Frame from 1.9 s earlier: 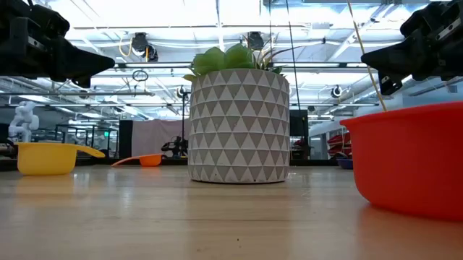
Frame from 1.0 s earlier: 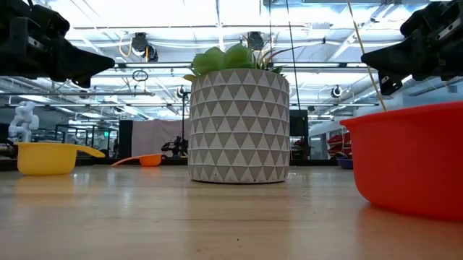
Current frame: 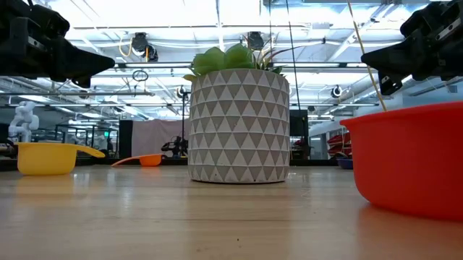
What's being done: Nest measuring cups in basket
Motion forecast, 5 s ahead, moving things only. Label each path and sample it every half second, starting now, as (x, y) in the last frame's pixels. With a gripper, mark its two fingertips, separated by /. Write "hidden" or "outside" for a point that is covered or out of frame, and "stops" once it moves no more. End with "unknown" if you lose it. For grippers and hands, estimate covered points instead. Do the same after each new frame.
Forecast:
robot's left gripper: (114, 65)/(113, 64) (115, 49)/(114, 47) (115, 47)/(113, 45) (109, 14)/(108, 11) (131, 31)/(131, 30) (102, 72)/(99, 75) (82, 89)/(77, 93) (25, 72)/(7, 60) outside outside outside
robot's right gripper: (367, 76)/(367, 76) (367, 52)/(367, 52) (374, 17)/(374, 17) (366, 24)/(366, 24) (364, 15)/(364, 15) (341, 25)/(340, 28) (337, 43)/(337, 45) (337, 42)/(337, 45) (337, 37)/(337, 40) stops

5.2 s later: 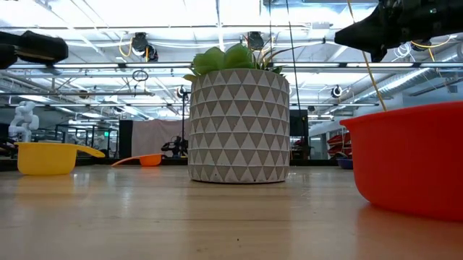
green measuring cup: hidden hidden hidden hidden (66, 84) (65, 119) (49, 142) (49, 142) (49, 142) (53, 143) (63, 146)
robot's left gripper: outside outside outside (16, 119)/(16, 119) (52, 86)/(52, 86) (49, 120)/(49, 120) (41, 122)/(46, 125) (39, 121)/(44, 126) (27, 124)/(28, 125) (28, 124)/(28, 125) (32, 136)/(32, 137)
robot's right gripper: (338, 40)/(337, 43) (339, 37)/(338, 42) (339, 37)/(338, 42) (339, 37)/(338, 42) (339, 41)/(338, 45) (340, 49)/(339, 52) stops

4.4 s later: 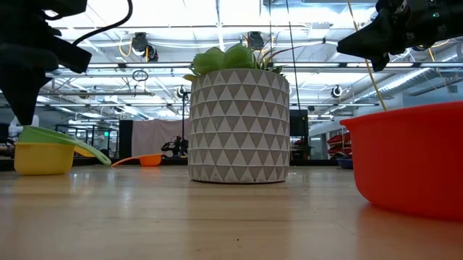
yellow measuring cup: (46, 158) (56, 157) (66, 156) (72, 157) (71, 157) (63, 158) (91, 159) (92, 159) (97, 159) (107, 158) (111, 158)
green measuring cup: (51, 143) (61, 145) (71, 147) (77, 150) (74, 150) (65, 150) (84, 151) (85, 151) (92, 151) (105, 150) (109, 151)
robot's left gripper: (22, 125)/(22, 125) (37, 126)/(37, 127) (38, 145)/(37, 146) (60, 133)/(59, 134) (64, 149)/(64, 150) (72, 166)/(71, 167) (97, 153)/(96, 152) (98, 148)/(97, 146) (105, 148)/(104, 146) (117, 127)/(116, 124) (117, 90)/(116, 88)
robot's right gripper: (341, 49)/(339, 53) (340, 48)/(339, 52) (340, 47)/(339, 51) (340, 47)/(339, 51) (340, 48)/(339, 52) (340, 48)/(339, 52) (340, 48)/(339, 52) (340, 48)/(339, 52) (340, 47)/(339, 52) (339, 41)/(338, 46) (340, 34)/(338, 38)

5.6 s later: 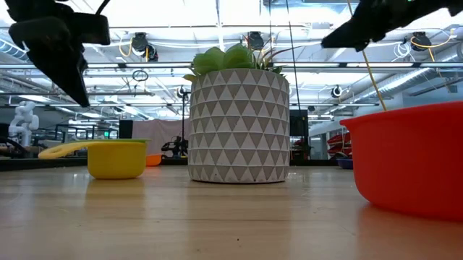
robot's left gripper: (87, 107)/(86, 107) (78, 138)/(74, 140) (80, 139)/(76, 141) (93, 136)/(91, 137) (82, 150)/(79, 152) (59, 158)/(54, 157) (88, 152)/(84, 154) (114, 142)/(109, 140) (118, 145)/(114, 144) (107, 150)/(99, 146) (117, 147)/(115, 149)
robot's right gripper: (324, 45)/(323, 48) (311, 8)/(307, 12) outside outside outside (186, 18)/(186, 18) (194, 32)/(194, 32) (198, 37)/(198, 37) (201, 41)/(201, 41) (213, 46)/(213, 46) (256, 51)/(256, 51)

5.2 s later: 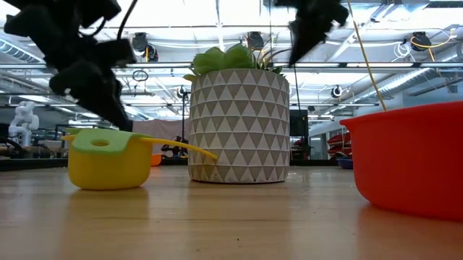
green measuring cup: (108, 148) (108, 148) (108, 148) (108, 148) (112, 147) (117, 146) stops
robot's left gripper: (130, 129)/(128, 130) (126, 117)/(122, 117) (81, 102)/(71, 97) (90, 151)/(83, 154) (116, 170)/(107, 174) (110, 164)/(97, 165) (117, 162)/(106, 164) (118, 161)/(107, 163) (118, 161)/(107, 163) (117, 161)/(106, 163) (121, 159)/(111, 161)
robot's right gripper: (291, 71)/(291, 71) (343, 99)/(343, 99) (307, 63)/(307, 63) (300, 25)/(300, 25) (314, 26)/(314, 26) (419, 105)/(419, 105) outside outside outside outside outside

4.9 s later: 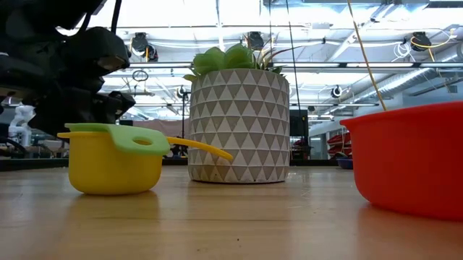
red measuring cup: (422, 160) (422, 160) (422, 160) (421, 159) (453, 135) (452, 158) (454, 158) (448, 158) (432, 157) (411, 156) (379, 157)
blue measuring cup: hidden hidden (418, 42) (419, 74) (448, 105) (450, 121) (451, 114) (445, 115) (430, 127) (410, 131) (379, 108)
robot's left gripper: (119, 160)/(108, 162) (136, 152)/(129, 155) (145, 145)/(140, 149) (144, 145)/(139, 149) (144, 145)/(139, 150) (146, 145)/(141, 149) (148, 145)/(144, 150) (148, 146)/(143, 150) (145, 148)/(141, 152) (146, 148)/(143, 152) (148, 149)/(145, 152)
robot's right gripper: outside outside outside (452, 120)/(452, 120) outside outside outside outside outside (386, 142)/(386, 142) (363, 118)/(363, 118)

